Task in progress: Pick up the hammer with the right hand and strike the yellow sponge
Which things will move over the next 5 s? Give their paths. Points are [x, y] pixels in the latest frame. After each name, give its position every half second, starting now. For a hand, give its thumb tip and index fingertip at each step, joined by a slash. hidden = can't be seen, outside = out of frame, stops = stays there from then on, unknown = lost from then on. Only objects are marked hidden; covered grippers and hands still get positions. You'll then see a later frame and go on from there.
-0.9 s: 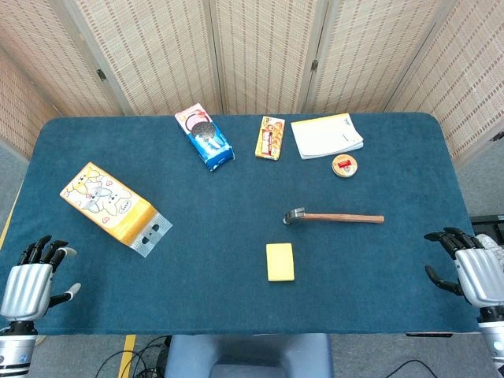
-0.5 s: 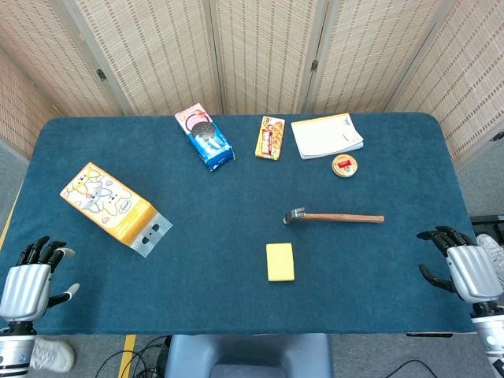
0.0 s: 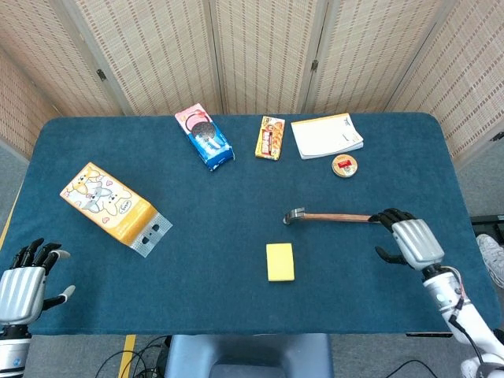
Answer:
hammer with wooden handle: [332, 217] [332, 217] [332, 217] [332, 217] [332, 217] [332, 217] [335, 215] [341, 213] [349, 210] [342, 220] [340, 231]
left robot hand: [73, 287]/[68, 255] [65, 291]/[60, 258] [63, 291]/[57, 258] [60, 292]/[55, 259] [58, 293]/[53, 260] [58, 294]/[52, 261] [59, 295]/[53, 261] [60, 296]/[55, 261] stops
right robot hand: [376, 248]/[369, 220] [335, 224]/[323, 197] [323, 224]/[312, 205] [317, 224]/[307, 208] [315, 224]/[305, 209] [315, 223]/[307, 209] [317, 221]/[310, 208] [321, 220]/[315, 207] [326, 217]/[320, 205] [319, 227]/[310, 217] [317, 239]/[308, 229]

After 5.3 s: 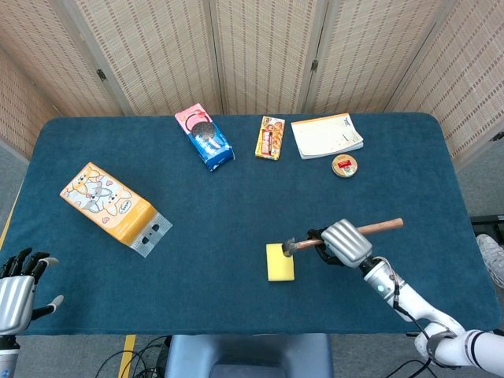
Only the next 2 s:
hammer with wooden handle: [340, 236] [333, 244] [330, 243] [334, 236] [324, 217]
right robot hand: [317, 246]/[308, 236] [313, 255]/[303, 245] [309, 253]/[299, 243] [312, 246]/[302, 235] [303, 226]/[293, 213]

